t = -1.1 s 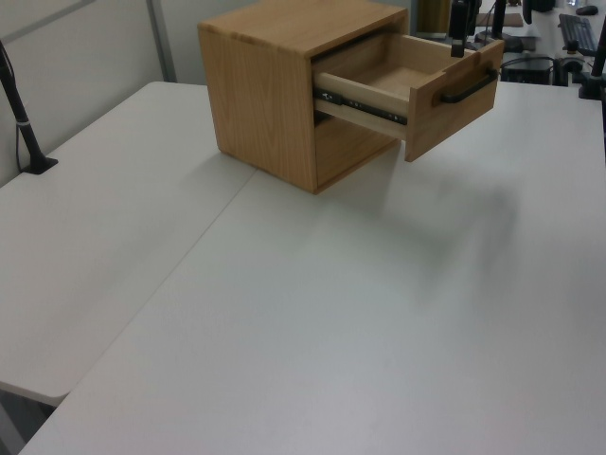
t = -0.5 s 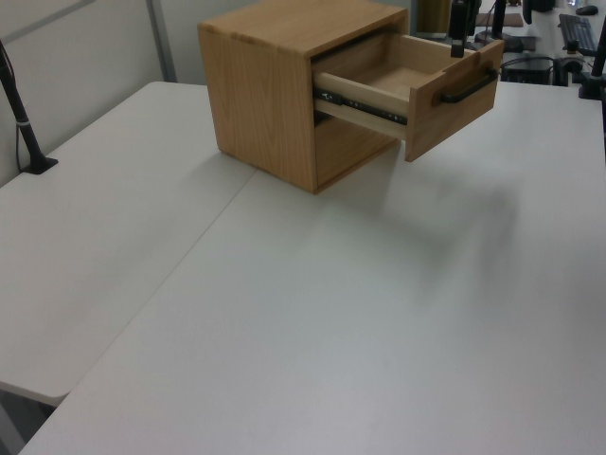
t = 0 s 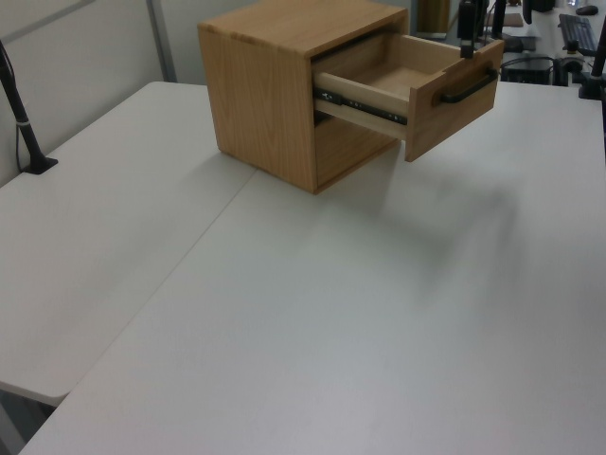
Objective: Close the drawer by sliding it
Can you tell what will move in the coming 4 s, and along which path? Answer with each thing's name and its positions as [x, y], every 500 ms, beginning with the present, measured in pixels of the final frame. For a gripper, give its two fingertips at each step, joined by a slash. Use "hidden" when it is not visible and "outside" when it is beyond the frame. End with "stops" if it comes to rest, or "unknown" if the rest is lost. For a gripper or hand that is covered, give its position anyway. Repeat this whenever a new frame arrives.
wooden drawer with black handle: [408, 88] [408, 88] [408, 88] [400, 86] [373, 76] [341, 65] [326, 59] stops
gripper: [477, 36]/[467, 57] [504, 36]/[500, 56] [523, 78]/[517, 87] [485, 96]/[484, 97] [436, 87]/[436, 87] [382, 74]/[382, 74] [375, 71]/[374, 71] [434, 47]/[425, 51] [473, 37]/[447, 53]

